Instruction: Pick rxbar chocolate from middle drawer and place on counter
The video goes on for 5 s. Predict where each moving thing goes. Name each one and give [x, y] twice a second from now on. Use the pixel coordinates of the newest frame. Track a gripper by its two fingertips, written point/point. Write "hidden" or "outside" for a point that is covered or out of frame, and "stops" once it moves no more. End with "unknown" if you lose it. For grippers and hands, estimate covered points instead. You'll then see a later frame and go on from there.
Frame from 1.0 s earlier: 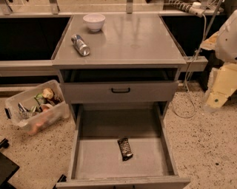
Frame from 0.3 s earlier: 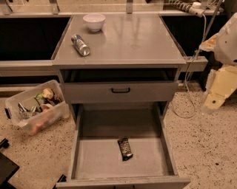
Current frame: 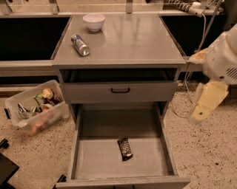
robot gripper with yellow fingers: [193, 122]/[189, 60] [171, 139]/[173, 82] [159, 147]/[164, 96] [152, 151]/[160, 106] [145, 155]/[156, 116] [140, 155]/[153, 123] [135, 155]/[150, 131] [130, 155]/[148, 137] [127, 156]/[149, 142] [122, 157]/[142, 143] [116, 158]/[135, 143]

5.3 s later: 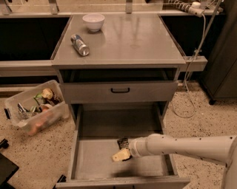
black rxbar chocolate bar: [125, 149] [125, 149] [125, 149] [125, 149] [125, 149] [125, 149] [125, 149] [125, 149] [122, 152] [88, 171] [88, 169]
robot gripper with yellow fingers: [113, 159]/[130, 144] [109, 159]/[126, 143] [107, 158]/[123, 142] [112, 159]/[129, 145] [114, 160]/[131, 146] [112, 162]/[129, 148] [112, 162]/[128, 149] [118, 156]/[128, 151] [121, 154]/[128, 151] [114, 159]/[128, 151] [112, 162]/[129, 148]

